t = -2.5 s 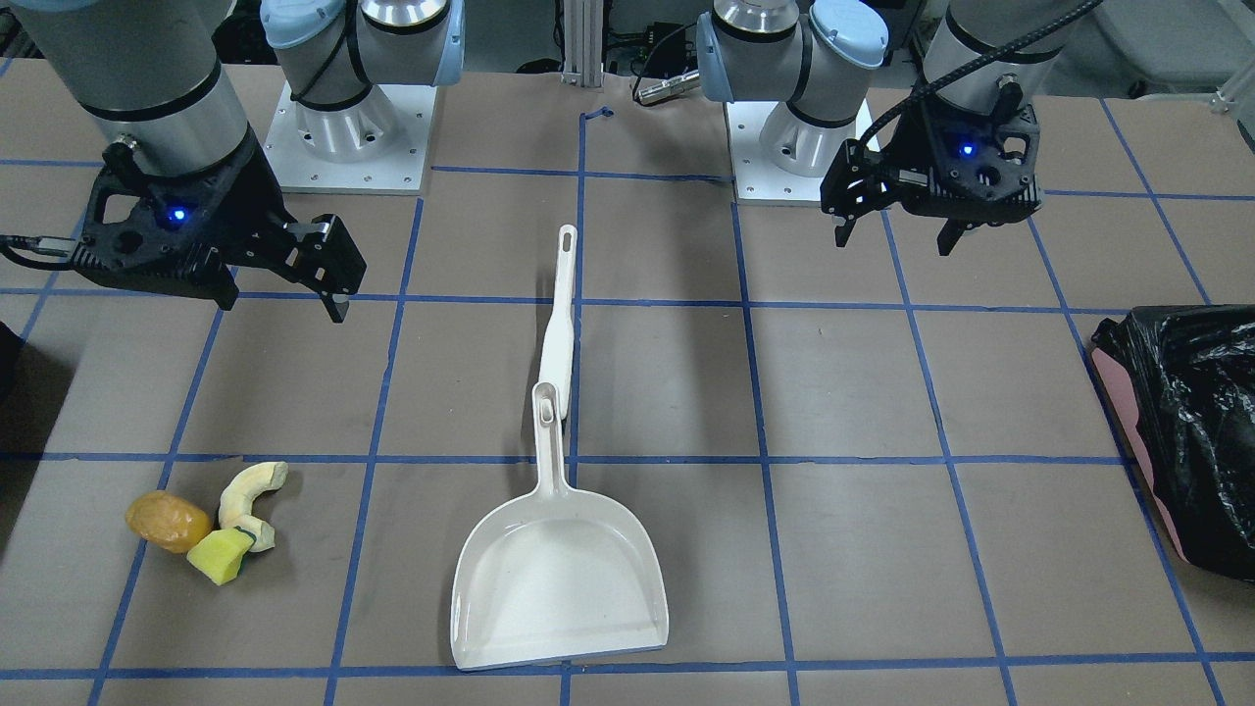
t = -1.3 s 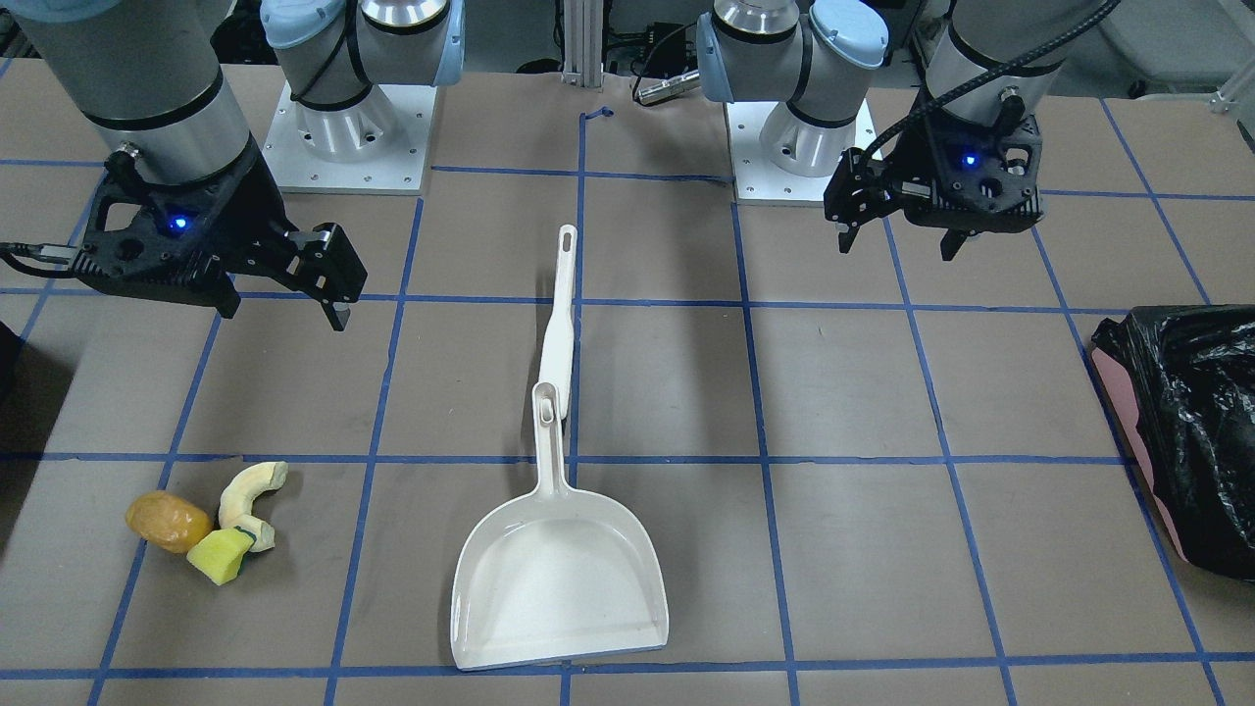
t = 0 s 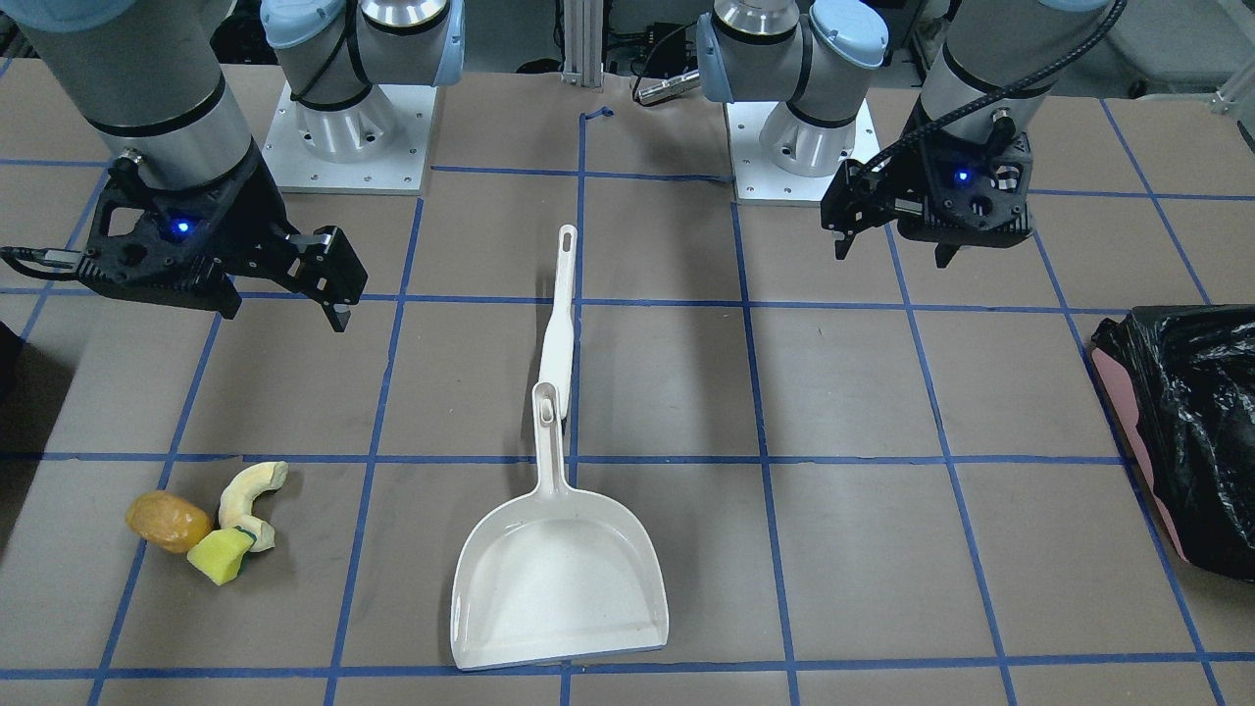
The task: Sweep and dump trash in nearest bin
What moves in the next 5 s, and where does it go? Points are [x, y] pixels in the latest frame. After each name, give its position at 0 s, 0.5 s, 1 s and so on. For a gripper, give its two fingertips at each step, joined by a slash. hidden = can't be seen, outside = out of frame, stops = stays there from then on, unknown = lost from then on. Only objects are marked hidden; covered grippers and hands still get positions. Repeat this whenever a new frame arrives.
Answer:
white dustpan: [559, 547] [559, 547] [559, 547] [559, 547] [559, 547] [559, 547] [561, 548] [566, 551] [571, 553] [569, 560] [522, 577]
robot's left gripper: [935, 260]/[843, 254] [915, 269]/[826, 261] [832, 265]/[749, 252] [741, 256]/[665, 240] [672, 257]/[603, 241] [626, 258]/[560, 243] [604, 263]/[539, 248] [609, 264]/[547, 251] [605, 264]/[549, 254] [599, 267]/[554, 259] [593, 273]/[552, 266]
robot's right gripper: [340, 324]/[240, 312] [353, 340]/[254, 326] [456, 393]/[363, 383] [533, 452]/[448, 447] [564, 459]/[483, 466] [584, 440]/[508, 453] [579, 431]/[508, 445] [574, 432]/[516, 444] [572, 433]/[522, 443] [562, 437]/[536, 442] [528, 451]/[499, 456]

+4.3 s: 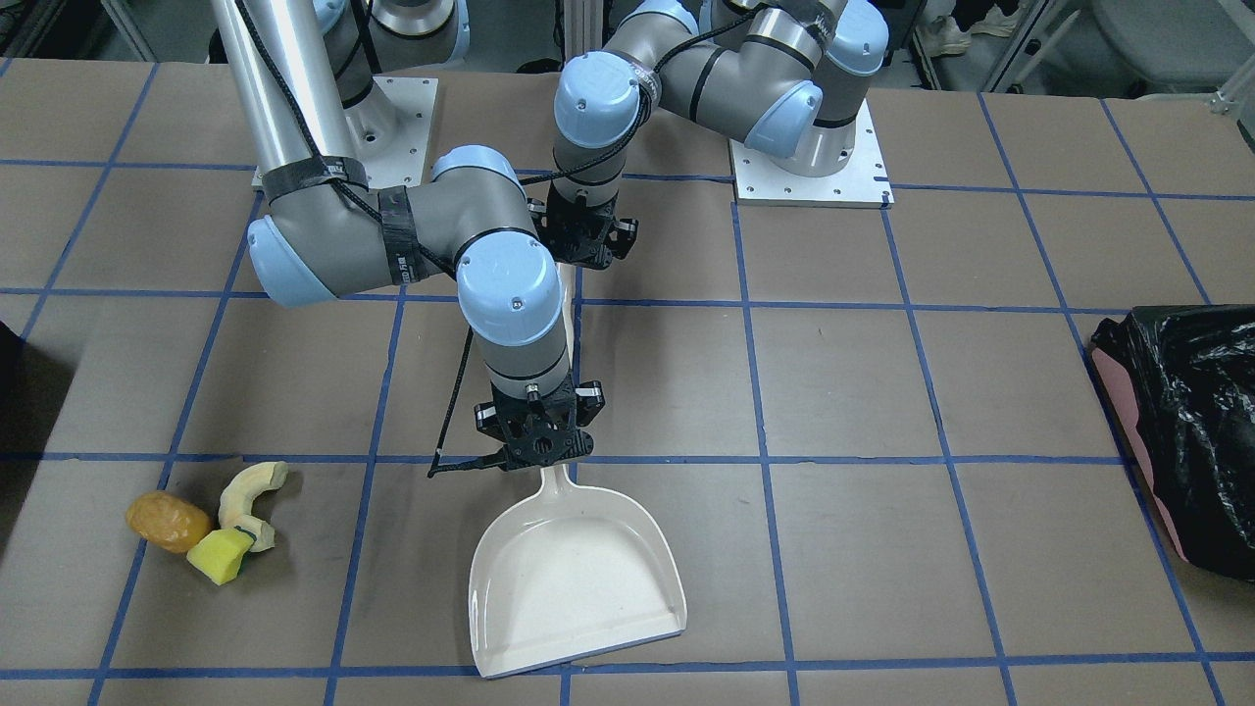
white dustpan: [575, 555] [557, 571] [425, 588] [282, 598] [156, 577] [78, 539] [41, 488] [26, 491] [36, 492] [53, 489] [70, 487]
white hand brush: [559, 329] [561, 329] [559, 336] [557, 351] [555, 401] [514, 461] [437, 531] [380, 532] [357, 515] [343, 497] [330, 478]
robot's left gripper: [599, 265]/[554, 257] [596, 272]/[552, 264] [586, 272]/[557, 268] [575, 276]/[557, 274] [578, 310]/[557, 310] [538, 377]/[515, 377] [447, 426]/[422, 429] [376, 433]/[352, 436] [348, 418]/[325, 423] [340, 406]/[317, 411] [323, 385]/[300, 390]
robot's right gripper: [561, 436]/[535, 441] [551, 444]/[524, 449] [437, 464]/[406, 473] [239, 473]/[204, 488] [49, 457]/[11, 479] outside outside outside outside outside outside

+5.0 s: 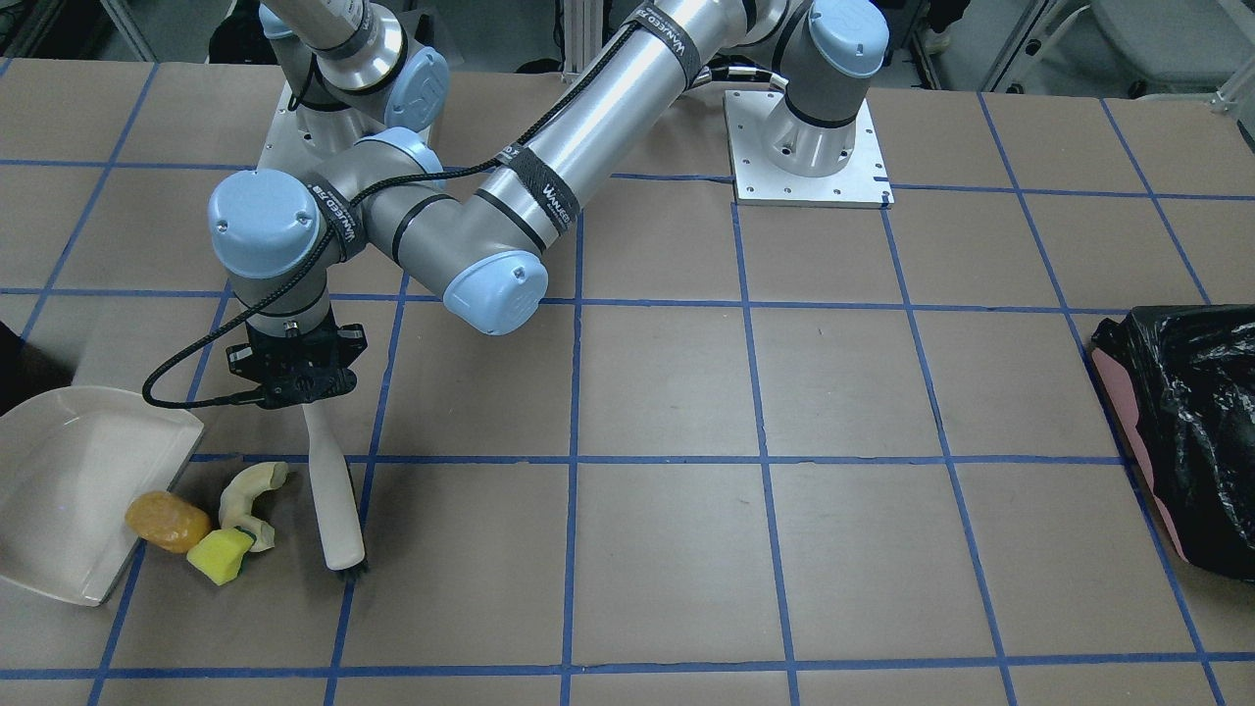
white dustpan: [71, 486] [80, 486] [89, 485] [97, 485] [103, 486] [112, 486] [120, 487] [120, 489] [121, 491] [118, 490] [104, 483]
white hand brush: [329, 477] [306, 480] [283, 483] [247, 480] [203, 461] [168, 424] [144, 393] [193, 400] [242, 407] [331, 428] [469, 454]
orange-brown potato: [169, 520] [173, 517] [176, 515] [153, 531] [114, 551] [100, 545] [89, 540] [91, 543] [93, 545] [86, 545] [67, 541]
yellow sponge piece: [220, 555] [219, 557] [218, 558] [202, 561] [173, 558] [146, 538] [124, 521] [127, 512] [130, 504] [124, 494] [98, 479]
pale curved peel: [249, 504] [244, 505] [240, 506] [210, 503] [173, 497] [170, 490] [167, 485] [167, 488] [168, 492] [163, 492] [140, 482]
robot's left gripper: [322, 385]/[299, 390] [301, 385]/[278, 389] [286, 394]/[263, 398] [246, 399]/[223, 402] [201, 375]/[177, 377] [158, 338]/[132, 338] [136, 307]/[109, 307] [143, 283]/[116, 283] [192, 279]/[166, 280] [319, 334]/[294, 337] [489, 346]/[464, 350]
robot's right gripper: outside outside outside outside outside outside outside [7, 422]/outside [7, 423]/outside [8, 419]/outside outside

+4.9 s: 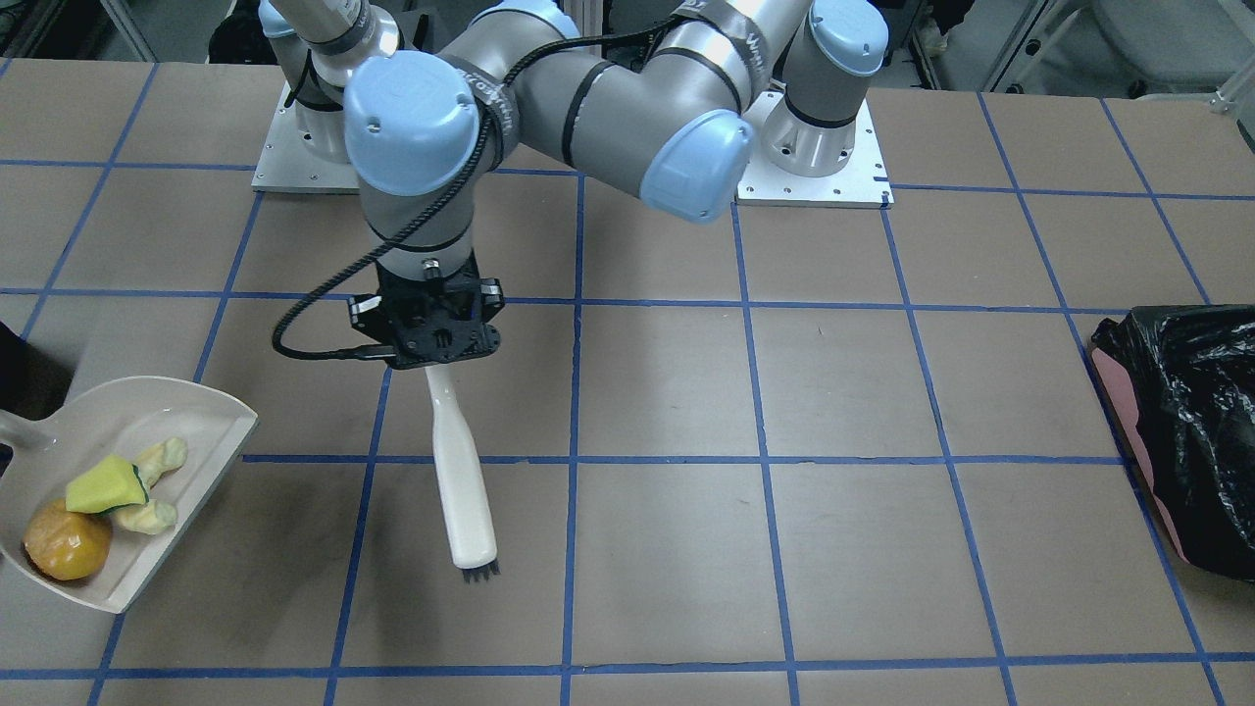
white dustpan: [110, 486] [86, 472] [62, 458] [39, 440] [21, 406] [7, 367] [2, 320] hidden hidden hidden hidden
white hand brush: [459, 463] [505, 426] [552, 388] [586, 356] [576, 344] [570, 336] [576, 337] [571, 331] stops
yellow sponge piece: [106, 484] [71, 459] [36, 434] [8, 414] hidden hidden hidden hidden hidden hidden hidden
pale curved peel: [149, 486] [108, 466] [68, 446] [35, 429] hidden hidden hidden hidden hidden hidden hidden
robot's left gripper: [450, 349]/[425, 353] [578, 319]/[555, 320] [608, 286]/[587, 287] [597, 269]/[578, 269] [590, 258]/[571, 256] [592, 262]/[573, 260] [596, 261]/[577, 259] [597, 262]/[578, 260] [604, 264]/[568, 261] [627, 272]/[555, 267] [694, 306]/[615, 310]
robot's right gripper: [0, 411]/outside outside outside outside outside outside outside outside outside outside outside

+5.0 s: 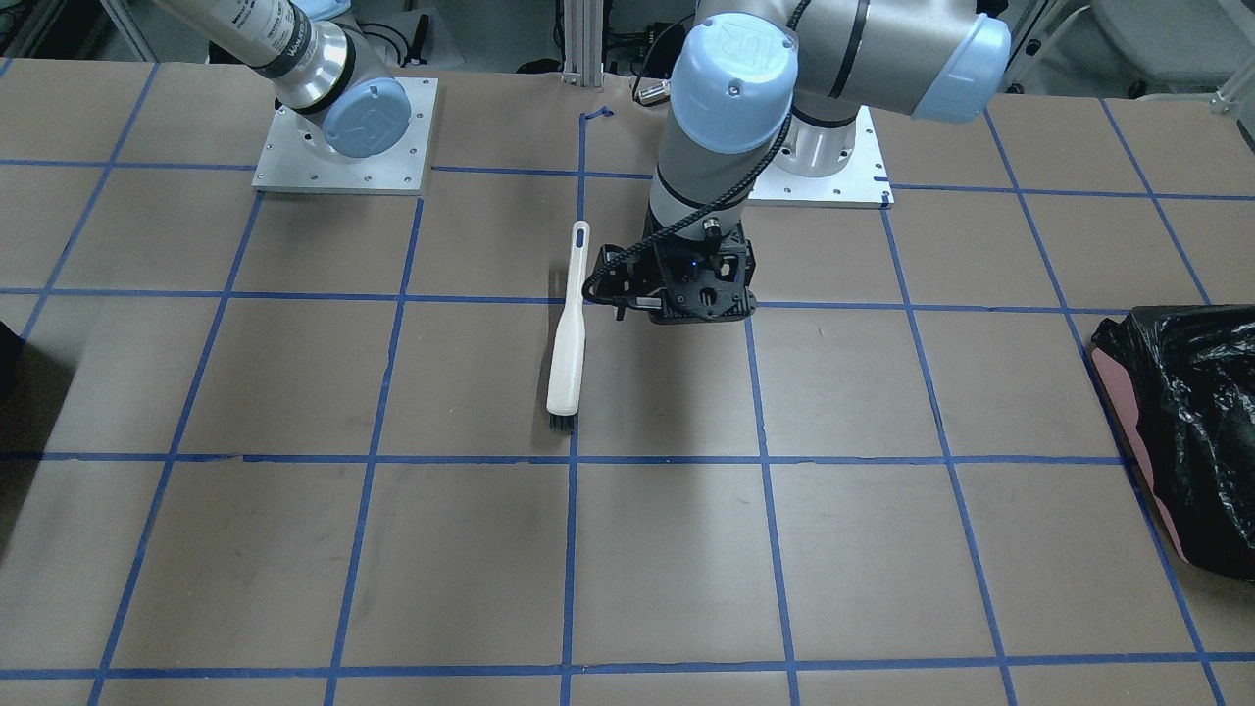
white dustpan: hidden hidden hidden hidden hidden hidden [208, 577] [363, 579] [518, 580] [546, 564] [560, 546]
robot's left gripper: [699, 308]/[619, 312] [762, 327]/[679, 326] [816, 324]/[730, 319] [908, 305]/[817, 303] [931, 292]/[838, 292] [914, 285]/[823, 283] stops
robot's right gripper: outside outside outside outside outside outside [187, 457]/[149, 473] [404, 483]/[371, 490] [537, 454]/[507, 456] [575, 443]/[547, 443] [583, 426]/[556, 426]

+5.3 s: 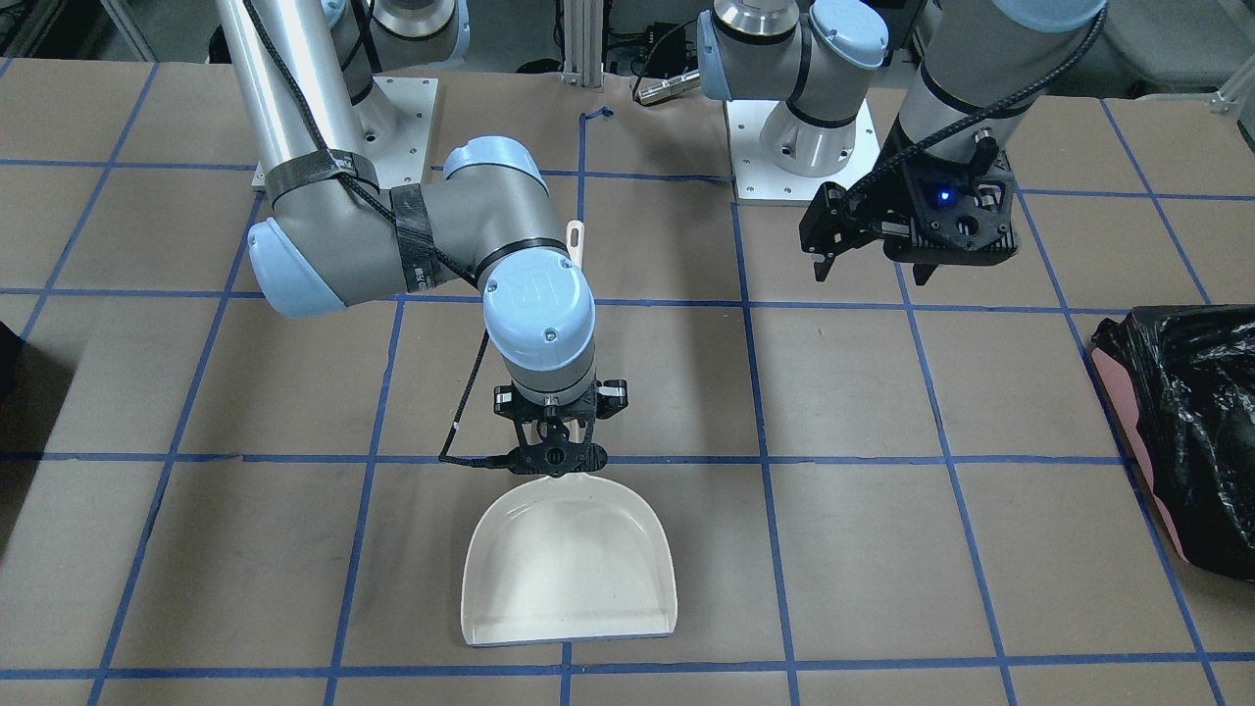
robot's right gripper: [580, 419]/[553, 421] [580, 424]/[554, 426] [579, 426]/[552, 429] [578, 426]/[551, 428] [577, 426]/[550, 427] [579, 425]/[549, 426] [587, 423]/[541, 425] [600, 420]/[524, 421] [500, 435]/[410, 436] [369, 358]/[263, 358] [340, 308]/[231, 306]

